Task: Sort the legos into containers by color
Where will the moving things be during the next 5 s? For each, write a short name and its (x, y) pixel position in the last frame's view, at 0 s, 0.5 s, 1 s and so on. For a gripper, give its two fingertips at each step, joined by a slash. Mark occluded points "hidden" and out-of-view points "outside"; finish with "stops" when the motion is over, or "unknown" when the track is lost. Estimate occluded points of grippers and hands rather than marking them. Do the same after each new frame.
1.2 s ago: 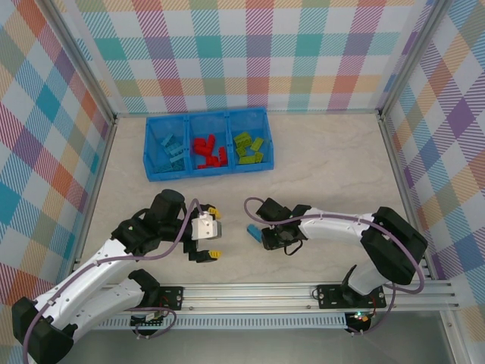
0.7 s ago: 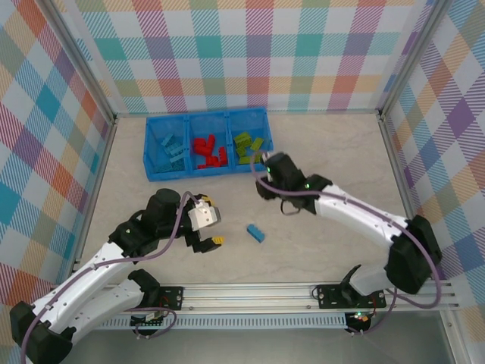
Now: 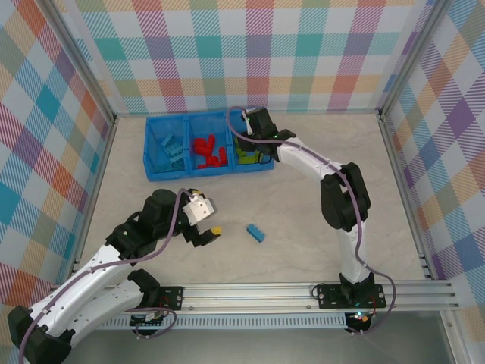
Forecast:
blue lego brick: (255, 233) (255, 233) (255, 233) (255, 233) (253, 234) (225, 203) hidden hidden hidden (161, 155) (161, 155)
robot's left gripper: (207, 200)/(219, 229) (195, 178)/(220, 193) (217, 219)/(239, 209) (249, 236)/(268, 229) (253, 234)/(257, 233) (224, 202)/(228, 200) (159, 148)/(163, 145) (158, 149)/(168, 142) (150, 164)/(169, 155) (149, 196)/(177, 197) (158, 187)/(184, 189)
robot's right gripper: (245, 136)/(255, 133) (251, 141)/(274, 133) (278, 211)/(299, 203) (282, 227)/(302, 221) (283, 230)/(303, 227) (280, 228)/(301, 227) (279, 225)/(300, 225) (283, 225)/(303, 225) (301, 200)/(328, 203) (327, 177)/(353, 181) (324, 176)/(350, 177)

